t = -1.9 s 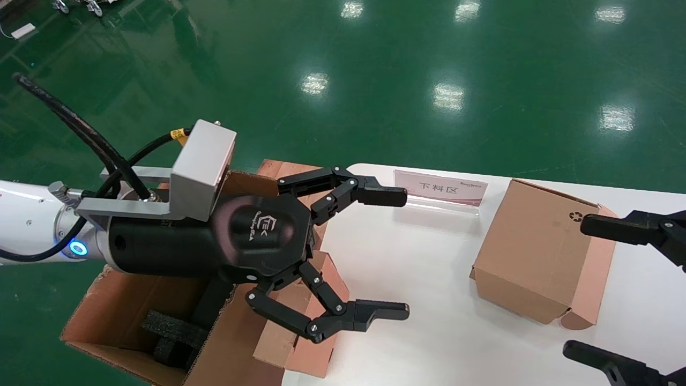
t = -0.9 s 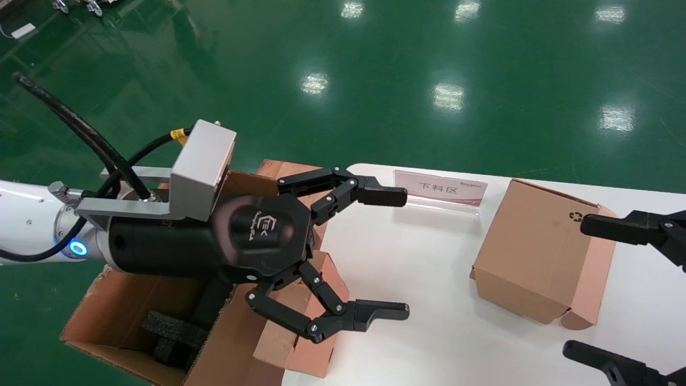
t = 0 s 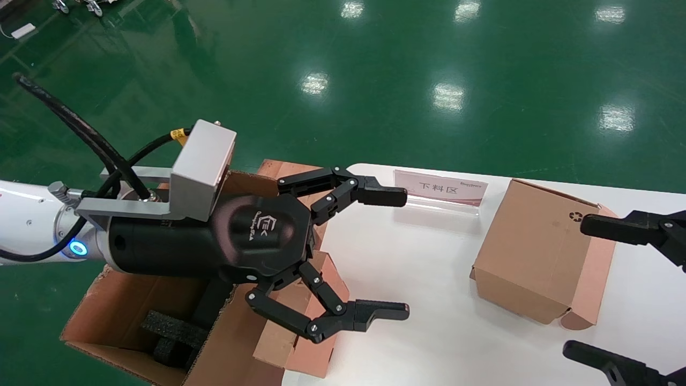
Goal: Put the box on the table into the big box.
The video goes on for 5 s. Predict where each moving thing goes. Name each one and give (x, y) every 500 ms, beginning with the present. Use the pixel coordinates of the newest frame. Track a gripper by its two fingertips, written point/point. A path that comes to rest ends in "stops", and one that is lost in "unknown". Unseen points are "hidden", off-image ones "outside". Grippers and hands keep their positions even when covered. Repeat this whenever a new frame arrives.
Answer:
robot's left gripper: (395, 312)/(397, 212) (395, 312)/(397, 212) (391, 301)/(391, 209) (374, 270)/(369, 198) (360, 257)/(352, 199) (346, 260)/(336, 211) (324, 253)/(310, 211) (304, 268)/(288, 228) (295, 297)/(277, 256) (291, 324)/(268, 281) (301, 334)/(275, 291)

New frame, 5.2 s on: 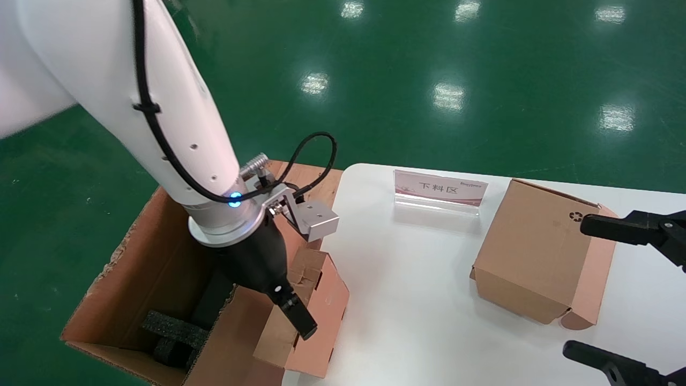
small narrow cardboard box: (302, 313) (302, 313) (302, 313) (302, 313) (302, 313) (300, 304) (300, 223) (287, 89) (245, 77) (188, 149) (131, 221)
robot's left gripper: (305, 334)/(279, 291) (315, 327)/(286, 287) (320, 323)/(289, 285) (321, 323)/(290, 285) (320, 322)/(292, 287) (315, 314)/(296, 291) (311, 241)/(304, 234) (297, 82)/(290, 77) (227, 51)/(221, 46) (172, 118)/(166, 113) (148, 205)/(142, 202)
robot's right gripper: (653, 373)/(659, 248) (653, 373)/(659, 248) (653, 373)/(659, 248) (653, 372)/(660, 248) (652, 371)/(659, 249) (639, 353)/(646, 256) (624, 321)/(628, 274) (621, 301)/(622, 290) (621, 298)/(621, 293) (621, 301)/(622, 290) (624, 322)/(629, 274)

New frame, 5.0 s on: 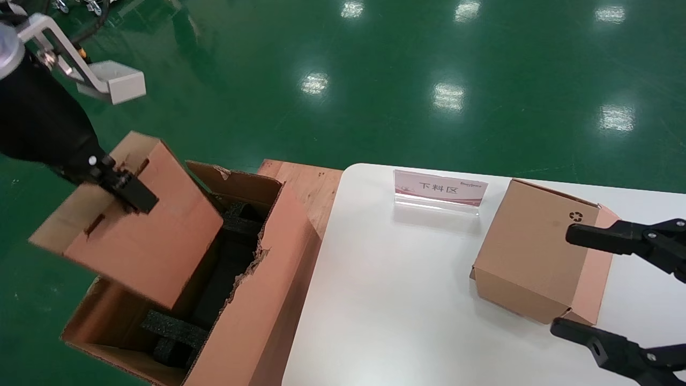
small narrow cardboard box: (131, 221) (146, 257) (169, 253) (184, 246) (189, 246) (183, 247) (177, 251) (172, 254) (164, 258) (157, 258) (153, 259)
robot's left gripper: (148, 205)/(142, 202) (157, 243)/(151, 241) (176, 240)/(171, 239) (191, 236)/(186, 235) (190, 238)/(186, 237) (178, 236)/(174, 234) (173, 234)/(169, 232) (173, 241)/(169, 240) (166, 251)/(162, 250) (160, 250)/(156, 249) (152, 252)/(149, 250)
robot's right gripper: (624, 322)/(629, 274) (639, 353)/(646, 256) (652, 371)/(659, 249) stops

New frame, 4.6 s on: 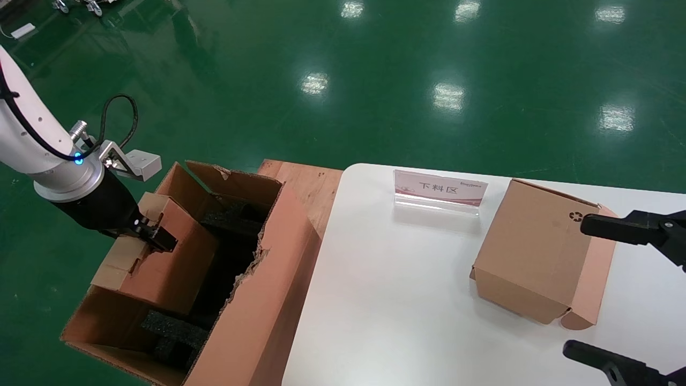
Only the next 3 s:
small narrow cardboard box: (155, 257) (152, 259) (152, 265) (153, 271) (156, 276) (162, 274) (167, 272)
robot's left gripper: (159, 250)/(155, 249) (151, 252)/(147, 251) (150, 256)/(146, 255) (153, 266)/(149, 265) (152, 274)/(149, 273) (153, 276)/(147, 274) (155, 278)/(143, 273)

